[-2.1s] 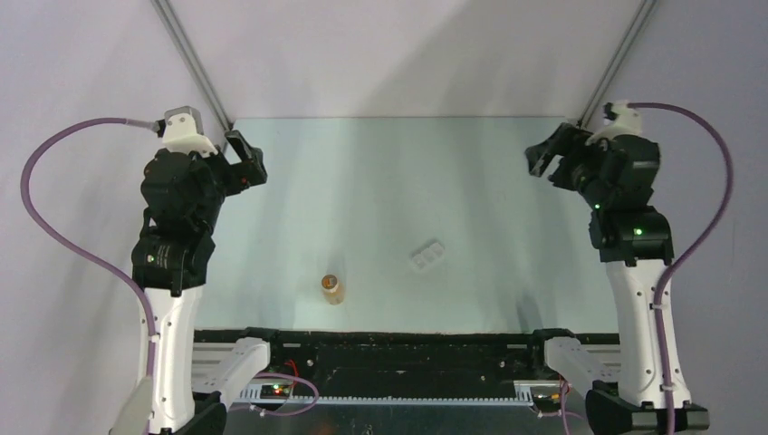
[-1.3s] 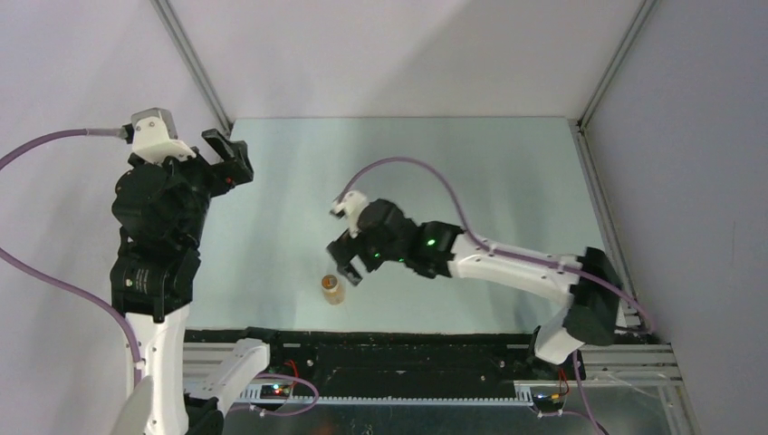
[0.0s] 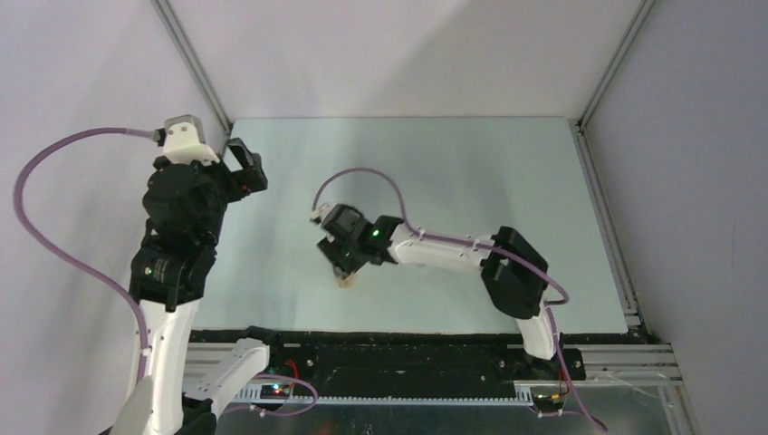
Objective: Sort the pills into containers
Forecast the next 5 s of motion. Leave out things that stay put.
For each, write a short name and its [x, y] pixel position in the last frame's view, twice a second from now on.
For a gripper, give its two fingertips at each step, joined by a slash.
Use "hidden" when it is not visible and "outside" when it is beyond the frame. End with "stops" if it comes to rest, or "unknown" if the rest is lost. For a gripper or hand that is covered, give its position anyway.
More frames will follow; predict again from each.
clear pill bottle: [344, 275] [388, 209] [408, 221] [412, 221] [412, 221] [412, 221] [412, 221] [412, 221] [412, 221] [412, 221] hidden
clear three-compartment pill organizer: [427, 256] [427, 256] [427, 256] [427, 256] [427, 256] [428, 259] [427, 269] [421, 275] [421, 275] [421, 275] hidden
robot's left gripper: [215, 164]/[258, 154] [293, 187]/[327, 194] [297, 181]/[330, 189] [298, 184]/[331, 188] [326, 217]/[350, 216] [330, 223]/[354, 221] [331, 226]/[355, 223] [331, 226]/[354, 223] [325, 224]/[350, 221] [324, 225]/[349, 221] [333, 218]/[357, 214]
robot's right gripper: [339, 270]/[351, 259] [387, 195]/[401, 192] [404, 218]/[419, 215] [415, 207]/[448, 207] [437, 224]/[450, 227] [433, 239]/[443, 241] [439, 267]/[451, 270] [422, 266]/[449, 258] [425, 286]/[441, 264] [430, 281]/[437, 270] [404, 261]/[414, 251]

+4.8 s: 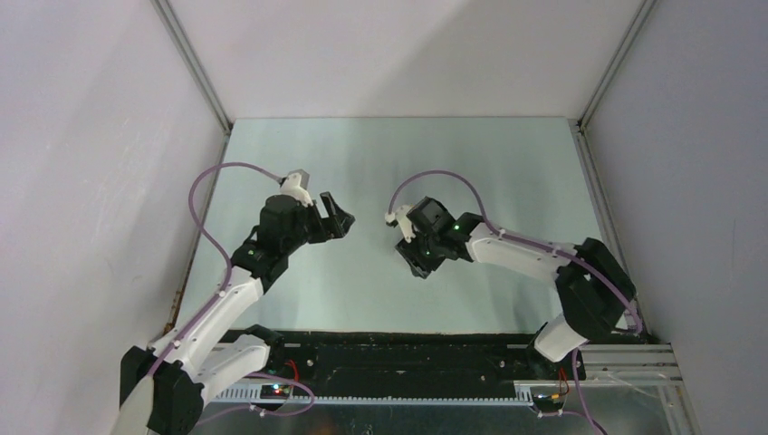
clear three-compartment pill organizer: hidden hidden [372, 219] [365, 217] [364, 215] [364, 215] [359, 209] [355, 206] [355, 206] [361, 238] [364, 256]
robot's left gripper: [327, 222]/[352, 218] [352, 209]/[371, 206] [363, 216]/[374, 212] [367, 217]/[371, 215] [365, 213]/[369, 211] [361, 214]/[365, 212] [356, 211]/[360, 208] [356, 206]/[359, 204] [351, 204]/[362, 198] [312, 207]/[335, 194] [299, 210]/[324, 195]
robot's right gripper: [416, 272]/[424, 262] [387, 247]/[398, 240] [369, 226]/[380, 221] [361, 230]/[387, 221] [360, 229]/[378, 221] [364, 221]/[383, 215] [382, 209]/[393, 206] [373, 208]/[383, 205] [374, 203]/[374, 203] [376, 230]/[376, 230] [378, 256]/[379, 255]

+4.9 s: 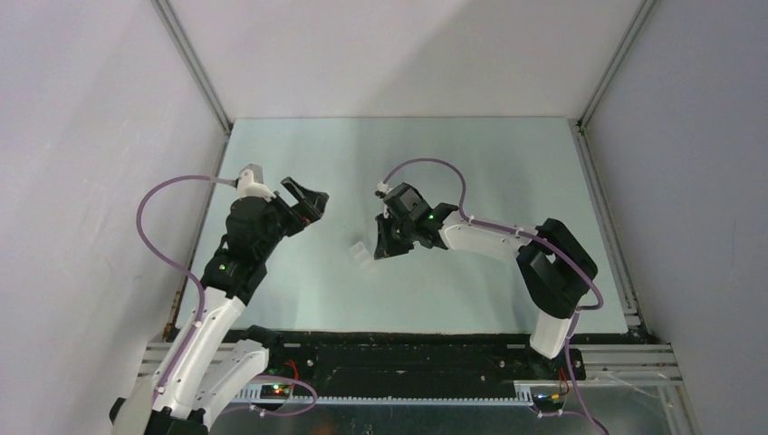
clear pill bottle: hidden hidden hidden [412, 221] [413, 221] [414, 220] [405, 214] [387, 215] [378, 222] [376, 219] [373, 207]
orange bottle cap: hidden hidden hidden [412, 211] hidden hidden hidden [389, 210] [388, 213] [387, 210] [381, 199]
robot's left gripper: [299, 209]/[324, 195] [300, 211]/[325, 196] [298, 211]/[325, 198] [298, 212]/[325, 199] [300, 213]/[327, 201] [301, 215]/[328, 203] [341, 210]/[366, 215] [368, 205]/[387, 226] [378, 224]/[385, 242] [377, 224]/[383, 238] [374, 211]/[384, 222]
robot's right gripper: [378, 255]/[378, 255] [380, 256]/[387, 255] [383, 222]/[411, 218] [405, 207]/[432, 206] [406, 212]/[427, 209] [411, 210]/[425, 209] [412, 197]/[425, 197] [389, 207]/[397, 205] [383, 213]/[389, 210] [374, 210]/[388, 207] [361, 187]/[381, 192]

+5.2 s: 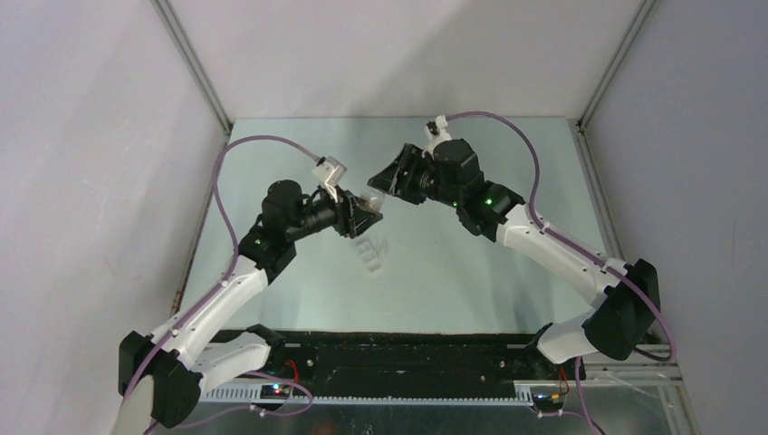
clear pill bottle: [371, 201] [371, 200] [375, 201] [375, 205] [368, 208] [366, 210] [376, 214] [375, 209] [372, 206] [377, 216] [379, 207]
orange bottle cap: [377, 192] [377, 190] [384, 187] [387, 191] [380, 198] [379, 201] [391, 205] [388, 200] [385, 199] [393, 210] [393, 200]
robot's left gripper: [370, 204]/[381, 214] [369, 203]/[381, 212] [379, 207]/[387, 219] [373, 204]/[381, 219] [361, 206]/[370, 223] [360, 205]/[370, 223] [375, 216]/[379, 235] [369, 203]/[377, 221] [368, 198]/[377, 216] [380, 215]/[384, 233] [375, 205]/[382, 223]
robot's right gripper: [369, 182]/[382, 187] [373, 180]/[382, 184] [386, 188]/[390, 185] [389, 186]/[404, 175] [374, 191]/[398, 193] [371, 196]/[382, 199] [389, 206]/[397, 194] [373, 190]/[396, 194] [375, 189]/[385, 194] [384, 208]/[394, 199] [371, 186]/[390, 194]

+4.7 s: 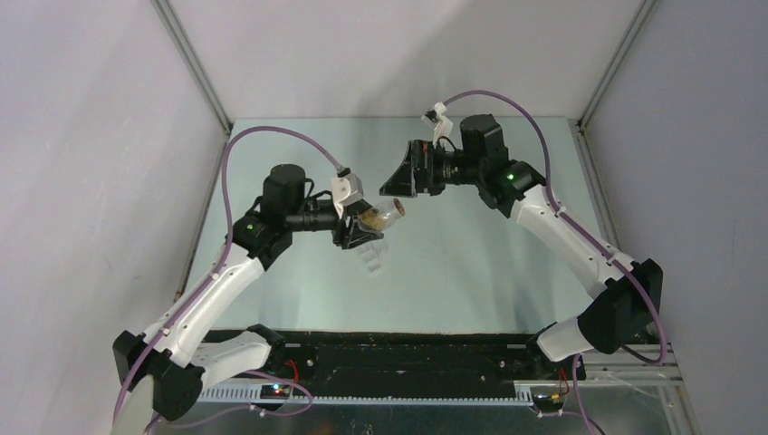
clear pill bottle: [382, 215] [376, 200] [377, 198] [380, 203] [379, 200] [377, 197] [378, 198] [384, 207] [385, 210] [381, 219] [371, 221]
orange bottle cap: [397, 208] [389, 191] [391, 189] [397, 191] [394, 189] [390, 187] [393, 189] [402, 200] [406, 204] [409, 193] hidden
robot's left gripper: [379, 215]/[384, 234] [372, 197]/[380, 214] [371, 194]/[380, 211] [380, 203]/[386, 221] [373, 197]/[381, 214] [371, 193]/[380, 210] [374, 196]/[382, 213] [387, 209]/[390, 227] [391, 214]/[391, 233] [383, 230]/[382, 249] [371, 219]/[376, 238]
robot's right gripper: [380, 191]/[399, 188] [376, 183]/[390, 191] [384, 180]/[393, 185] [395, 189]/[404, 181] [381, 181]/[401, 188] [381, 178]/[398, 188] [385, 184]/[392, 185] [401, 202]/[402, 195] [407, 209]/[407, 199] [410, 198]/[412, 188] [425, 173]/[435, 170]

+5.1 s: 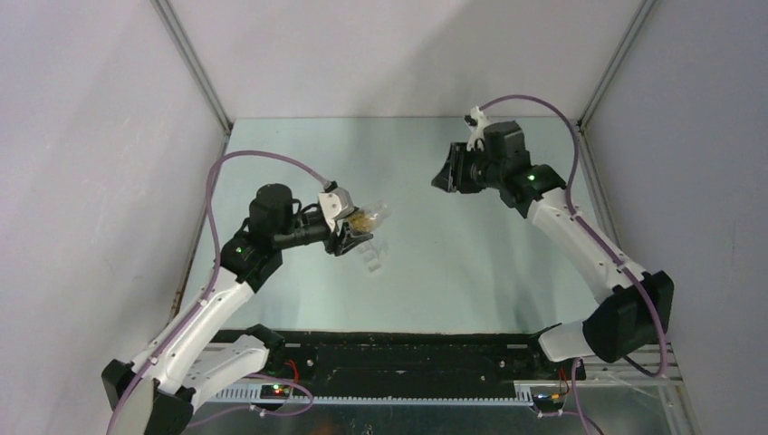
clear pill bottle: [367, 217] [358, 211] [357, 212] [357, 215] [359, 220] [362, 226] [372, 235] [379, 236] stops
clear three-compartment pill organizer: [368, 256] [368, 256] [368, 256] [368, 256] [375, 249] [382, 241] [396, 229] [397, 225] [389, 227] stops
robot's left gripper: [365, 215]/[373, 234] [351, 207]/[362, 223] [352, 211]/[364, 226] [350, 213]/[363, 226] [345, 215]/[359, 227] [346, 221]/[359, 233] [365, 238]/[376, 253] [369, 238]/[377, 254] [366, 239]/[372, 256] [366, 232]/[371, 250] [357, 236]/[361, 254]
robot's right gripper: [436, 182]/[447, 181] [459, 224]/[472, 225] [458, 231]/[485, 234] [410, 237]/[430, 233] [376, 256]/[387, 252] [388, 249]/[388, 249] [414, 227]/[414, 227] [415, 226]/[415, 226] [401, 229]/[401, 229] stops

